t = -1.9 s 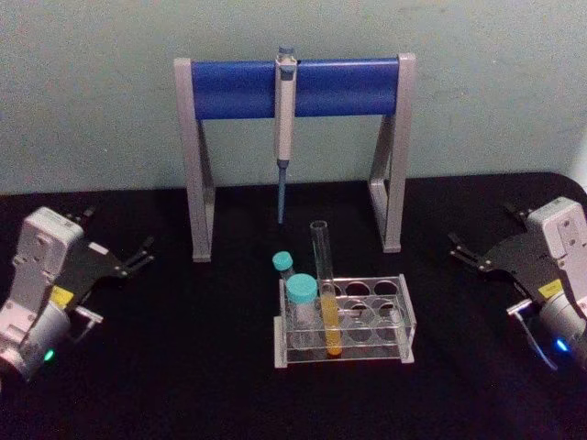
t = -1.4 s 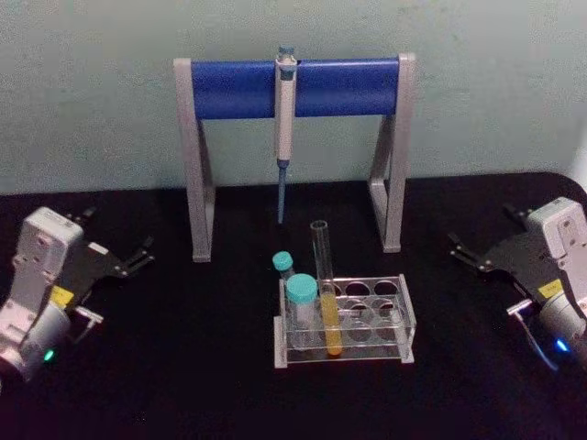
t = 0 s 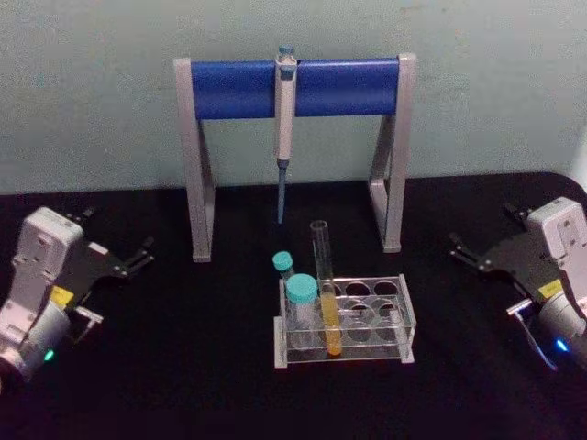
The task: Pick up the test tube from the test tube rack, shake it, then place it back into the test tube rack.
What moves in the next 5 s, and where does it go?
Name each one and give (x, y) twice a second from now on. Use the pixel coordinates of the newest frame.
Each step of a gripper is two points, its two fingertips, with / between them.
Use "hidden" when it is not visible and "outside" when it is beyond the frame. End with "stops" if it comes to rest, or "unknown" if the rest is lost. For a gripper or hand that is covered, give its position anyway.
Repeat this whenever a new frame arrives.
robot's right gripper: (455, 235)/(508, 206) (455, 235)/(508, 206) (446, 253)/(498, 221) (395, 285)/(442, 248) (340, 295)/(381, 255) (315, 281)/(353, 244) (305, 274)/(342, 238) (301, 272)/(338, 235) (304, 268)/(334, 238) (314, 259)/(327, 247) (316, 258)/(326, 249)

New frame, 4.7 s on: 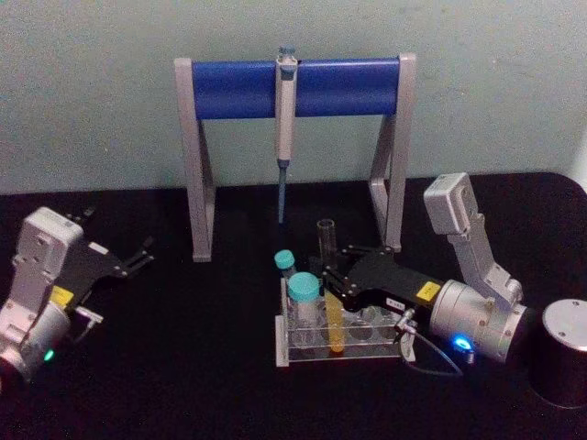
glass test tube with yellow liquid: (331, 286) (333, 284) (335, 282) (341, 259) (352, 210) (364, 193) (383, 201) (357, 225) (345, 208) (363, 201) (384, 219)
robot's right gripper: (316, 258)/(325, 249) (317, 257)/(326, 248) (322, 257)/(332, 248) (329, 236)/(339, 227) (341, 184)/(352, 175) (346, 160)/(358, 152) (373, 168)/(384, 160) (349, 205)/(360, 196) (332, 178)/(343, 170) (352, 172)/(363, 164) (383, 195)/(394, 187)

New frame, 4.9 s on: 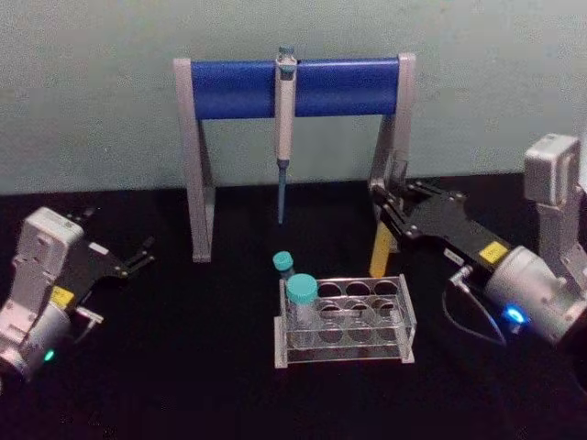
glass test tube with yellow liquid: (389, 214) (366, 240) (350, 221) (364, 204) (386, 205) (392, 242) (348, 238) (359, 202) (371, 198) (371, 199) (370, 204)
robot's right gripper: (380, 187)/(392, 180) (360, 218)/(372, 209) (334, 194)/(345, 185) (357, 175)/(368, 168) (379, 179)/(391, 171) (381, 212)/(393, 204) (338, 209)/(349, 200) (350, 175)/(361, 167) (362, 171)/(374, 163) stops

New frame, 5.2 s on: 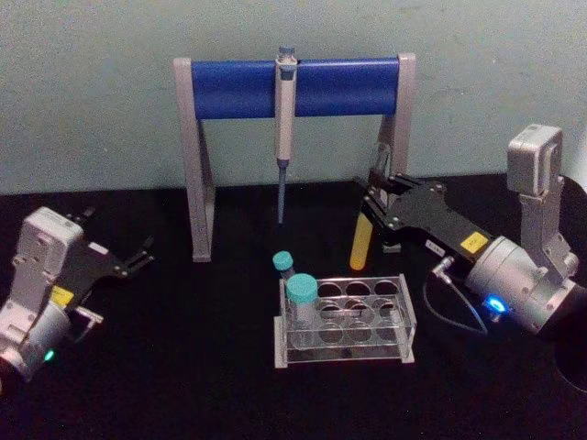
glass test tube with yellow liquid: (370, 206) (358, 232) (347, 248) (341, 256) (338, 269) (336, 283) (334, 291) (333, 291) stops
robot's right gripper: (360, 179)/(372, 171) (351, 205)/(361, 195) (336, 223)/(345, 212) (330, 229)/(339, 219) (327, 242)/(336, 233) (324, 258)/(333, 248) (323, 266)/(332, 257) (323, 267)/(332, 257) (316, 273)/(336, 252) (309, 282)/(344, 244) (312, 267)/(350, 228)

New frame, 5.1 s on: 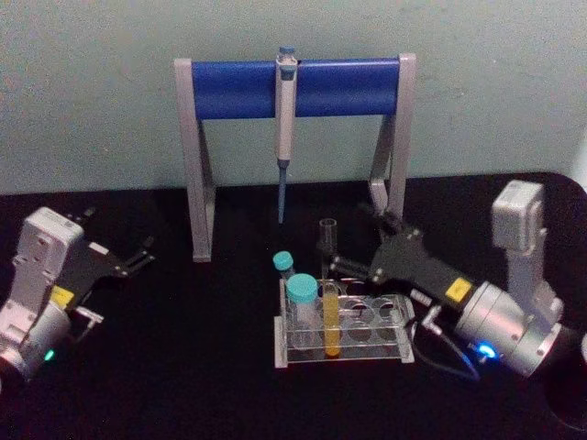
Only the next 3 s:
robot's right gripper: (320, 247)/(360, 208) (407, 185)/(467, 159) (425, 242)/(482, 225) (428, 275)/(482, 261) stops

